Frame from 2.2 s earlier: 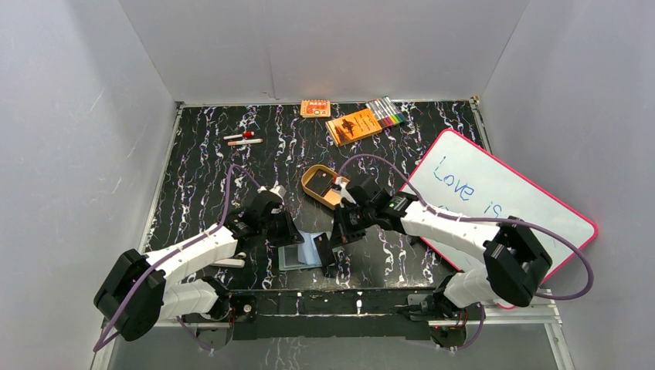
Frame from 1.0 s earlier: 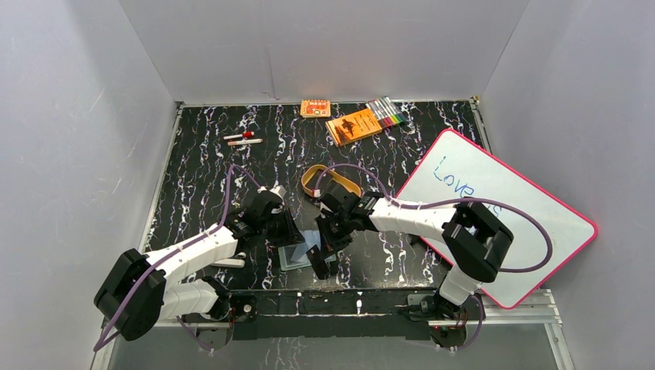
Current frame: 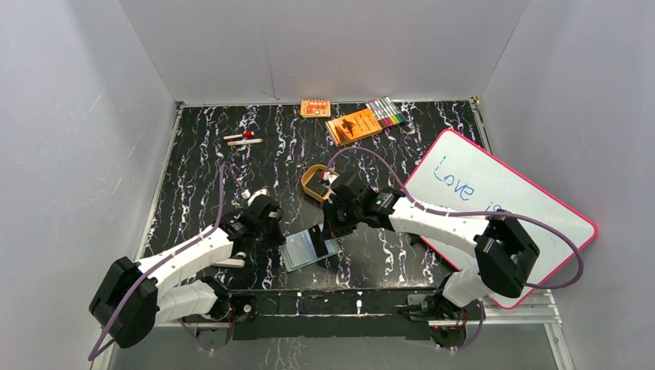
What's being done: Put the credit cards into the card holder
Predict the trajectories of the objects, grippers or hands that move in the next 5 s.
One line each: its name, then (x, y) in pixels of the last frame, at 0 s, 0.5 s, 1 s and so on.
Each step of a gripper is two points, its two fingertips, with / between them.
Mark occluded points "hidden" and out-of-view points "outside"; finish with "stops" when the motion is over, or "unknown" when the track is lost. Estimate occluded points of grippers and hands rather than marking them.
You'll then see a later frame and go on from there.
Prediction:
light green card holder: (308, 247) (308, 247) (308, 247) (316, 246) (321, 244) stops
robot's right gripper: (322, 238)/(322, 238) (323, 237)/(323, 237) (327, 234)/(327, 234) (323, 227)/(323, 227) (333, 232)/(333, 232) (332, 233)/(332, 233) (332, 234)/(332, 234) (331, 234)/(331, 234) stops

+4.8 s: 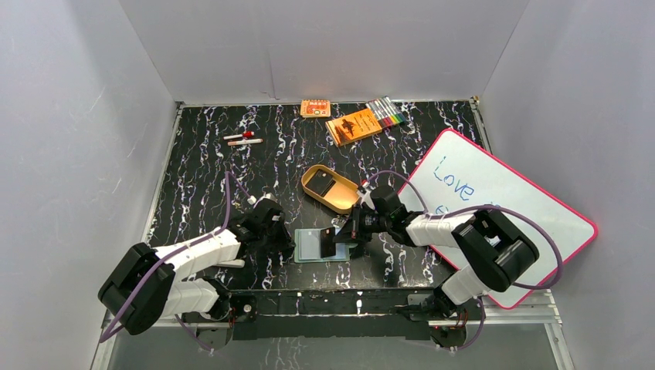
black credit card: (327, 242) (324, 241) (323, 243) (323, 244) (322, 245) (315, 246) (312, 249) stops
robot's right gripper: (334, 239)/(334, 239) (330, 237)/(330, 237) (331, 241)/(331, 241) (329, 241)/(329, 241) (329, 243)/(329, 243) (322, 243)/(322, 243) (317, 247)/(318, 248) (312, 246)/(318, 249) (305, 248)/(312, 251) (310, 246)/(321, 248) (309, 250)/(319, 252)

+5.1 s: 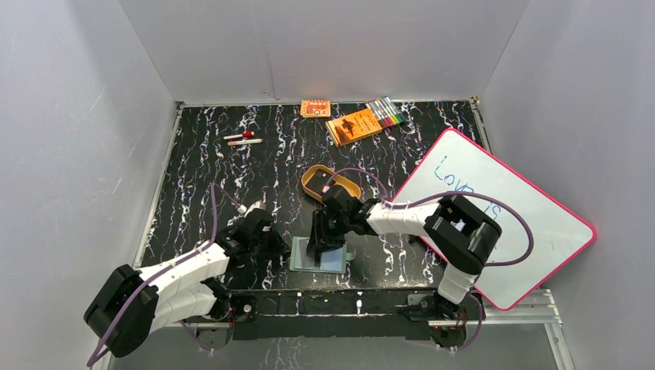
black credit card: (310, 252) (307, 251) (303, 249) stops
robot's left gripper: (288, 249)/(290, 248) (283, 250)/(284, 249) (283, 250)/(284, 249) (278, 249)/(279, 249) (276, 249)/(278, 248) (276, 249)/(278, 249) (277, 249)/(279, 248) (278, 249)/(279, 248) (274, 247)/(275, 246) (268, 236)/(273, 233) (265, 235)/(273, 230)
robot's right gripper: (307, 250)/(317, 251) (298, 243)/(307, 243) (296, 242)/(305, 244) (292, 240)/(306, 241) (298, 233)/(311, 232) (308, 238)/(308, 238) (311, 245)/(311, 245) (308, 250)/(308, 250) (312, 240)/(316, 239) (333, 190)/(346, 192) (323, 180)/(336, 186)

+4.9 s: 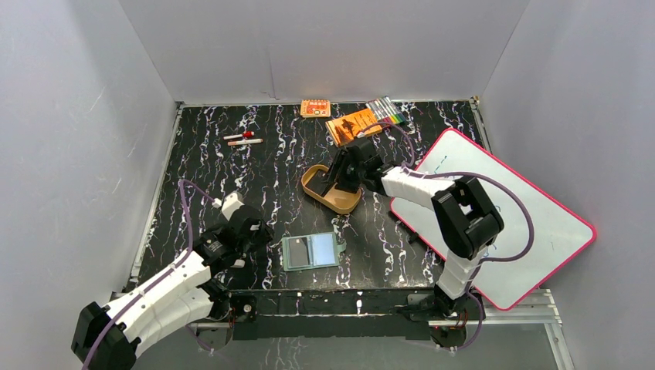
black credit card: (320, 183) (320, 183) (320, 183) (320, 183) (320, 183) (321, 181) (345, 152) (323, 164) (334, 205) (345, 246) (343, 251)
robot's right gripper: (323, 180)/(336, 186) (322, 182)/(334, 189) (322, 183)/(329, 187) (324, 185)/(329, 187) (328, 187)/(330, 188) (327, 181)/(327, 181) (337, 154)/(337, 154) (331, 161)/(331, 161) (348, 225)/(348, 225) (351, 245)/(351, 245) (347, 247)/(347, 247)

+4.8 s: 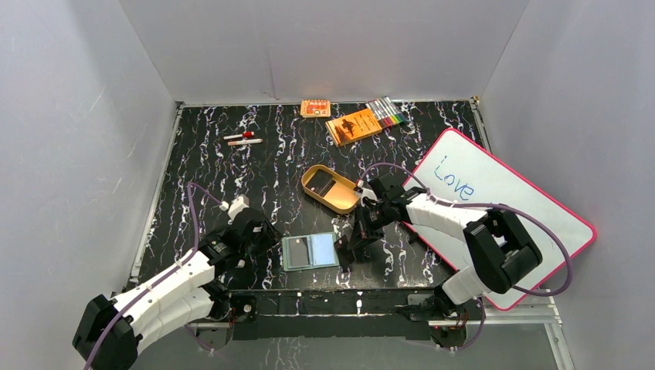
black credit card: (344, 251) (342, 251) (341, 252) (334, 256) (329, 257) (320, 255) (316, 257) (316, 256) (316, 256) (315, 256) (317, 245)
robot's left gripper: (272, 240)/(281, 234) (271, 242)/(280, 237) (271, 242)/(280, 237) (273, 245)/(281, 240) (272, 241)/(283, 235) (278, 237)/(290, 231) (290, 239)/(301, 234) (305, 248)/(308, 247) (308, 252)/(309, 252) (303, 258)/(304, 257) (303, 257)/(304, 256)
robot's right gripper: (348, 247)/(348, 247) (346, 248)/(346, 248) (346, 248)/(346, 248) (338, 254)/(338, 254) (333, 252)/(333, 252) (324, 249)/(324, 249) (320, 251)/(320, 251) (320, 250)/(320, 250) (320, 251)/(320, 251) (321, 250)/(321, 250) (322, 243)/(322, 243)

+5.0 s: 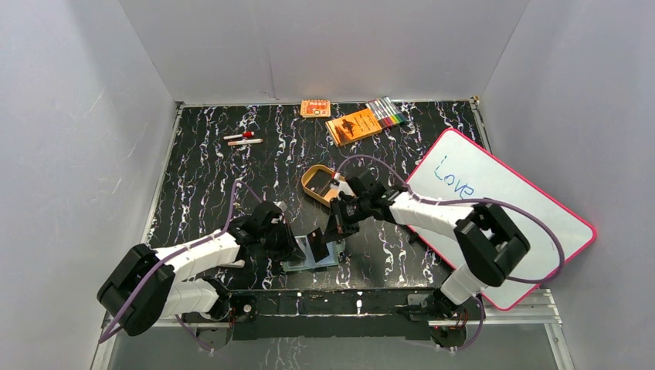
black credit card: (317, 244) (333, 248) (336, 254) (333, 258) (323, 256) (313, 254) (311, 253) (312, 245) stops
robot's left gripper: (303, 256)/(304, 256) (302, 255)/(303, 254) (302, 255)/(303, 254) (302, 255)/(303, 254) (296, 256)/(297, 255) (292, 251)/(294, 251) (288, 241)/(290, 240) (290, 249)/(292, 249) stops
robot's right gripper: (323, 241)/(323, 241) (337, 245)/(337, 245) (341, 248)/(341, 248) (338, 255)/(338, 255) (327, 249)/(327, 249) (316, 249)/(316, 249) (315, 251)/(315, 251) (320, 239)/(320, 239) (319, 240)/(319, 240) (319, 243)/(319, 243) (321, 247)/(321, 247)

